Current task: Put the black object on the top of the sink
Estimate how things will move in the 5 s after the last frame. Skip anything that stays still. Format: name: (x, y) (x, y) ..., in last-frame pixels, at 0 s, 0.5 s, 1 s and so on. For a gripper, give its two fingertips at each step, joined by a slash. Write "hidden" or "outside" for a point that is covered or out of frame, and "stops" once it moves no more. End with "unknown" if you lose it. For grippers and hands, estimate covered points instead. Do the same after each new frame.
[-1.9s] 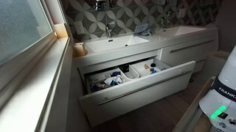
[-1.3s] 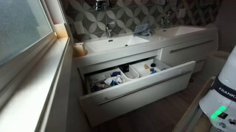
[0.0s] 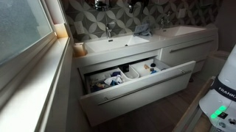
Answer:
gripper: (141, 14)/(131, 13) (136, 19)/(129, 19) (136, 19)/(128, 20) (131, 26)/(123, 26) (127, 34)/(119, 34) (127, 39)/(119, 39) (129, 42)/(122, 43) (130, 44)/(123, 44) (129, 46)/(124, 46) stops

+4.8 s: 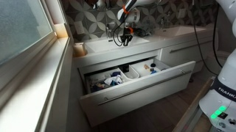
small black object: (126, 47) (126, 47) (125, 44) (126, 36) (123, 29) (122, 29) (121, 30) (119, 31) (118, 32) stops
gripper: (127, 45)/(124, 46) (127, 46)/(125, 46) (125, 44)/(125, 44) (127, 32)/(127, 32) (124, 26)/(124, 26) (124, 26)/(123, 26) (122, 28)/(122, 28) (120, 30)/(119, 29) (120, 31)/(120, 30) (122, 30)/(122, 30) (124, 31)/(120, 30)

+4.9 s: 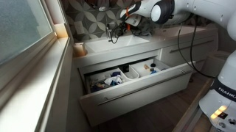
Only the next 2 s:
gripper: (124, 31)/(120, 30) (126, 31)/(119, 29) (129, 28)/(121, 26) (136, 23)/(129, 23) (137, 19)/(130, 20)

